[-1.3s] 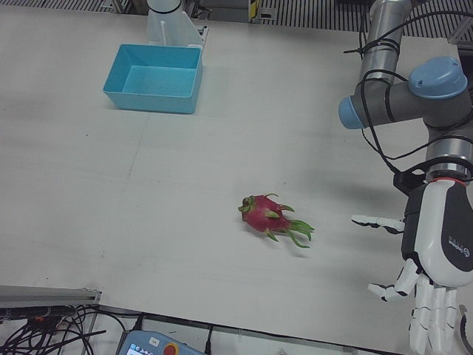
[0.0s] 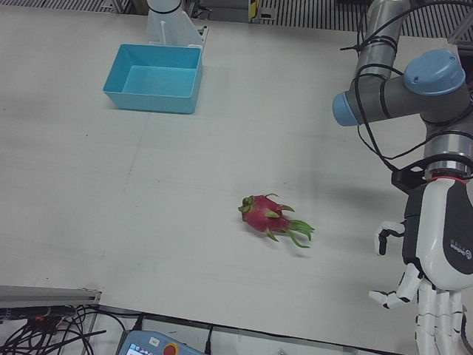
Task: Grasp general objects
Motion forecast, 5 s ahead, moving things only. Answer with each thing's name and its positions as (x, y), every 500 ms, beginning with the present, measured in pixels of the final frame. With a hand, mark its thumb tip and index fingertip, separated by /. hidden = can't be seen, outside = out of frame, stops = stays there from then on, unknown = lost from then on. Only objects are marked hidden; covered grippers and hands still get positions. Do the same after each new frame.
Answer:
five-fingered robot hand: (381, 254)/(370, 294) (376, 240)/(370, 292) (371, 227)/(371, 290) (366, 214)/(371, 288) (363, 209)/(374, 287) (361, 205)/(376, 286) (363, 173)/(378, 250) (353, 133)/(351, 193) (295, 149)/(267, 191) (245, 153)/(214, 194) (250, 165)/(225, 211)

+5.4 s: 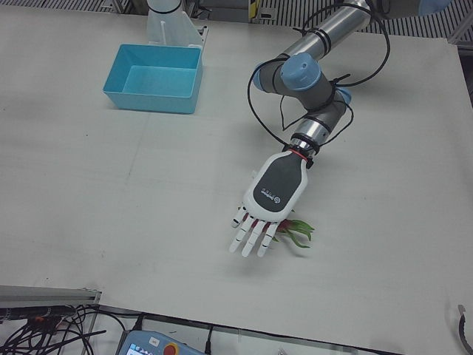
red dragon fruit: (268, 217) (268, 217) (268, 216) (268, 216) (268, 215) (269, 215) (270, 222) (271, 229) (273, 232) (277, 230) (280, 227)
five-fingered robot hand: (254, 175)/(234, 226) (255, 183)/(233, 233) (257, 187)/(236, 237) (259, 189)/(241, 239) (261, 192)/(243, 238) (262, 196)/(245, 238) (262, 202)/(246, 238) (262, 208)/(246, 239) (264, 212)/(248, 239) (267, 213)/(252, 240) (269, 211)/(256, 240)

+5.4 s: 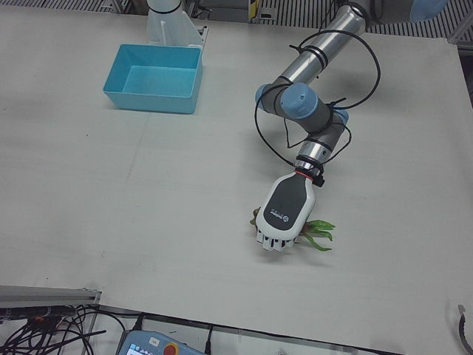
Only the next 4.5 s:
red dragon fruit: (282, 223) (266, 194) (249, 164) (233, 134) (169, 85) (137, 47) (122, 27) stops
five-fingered robot hand: (271, 209)/(259, 240) (254, 173)/(240, 210) (236, 137)/(220, 180) (219, 102)/(200, 150) (163, 56)/(137, 87) (127, 25)/(100, 41) (108, 10)/(83, 17) stops

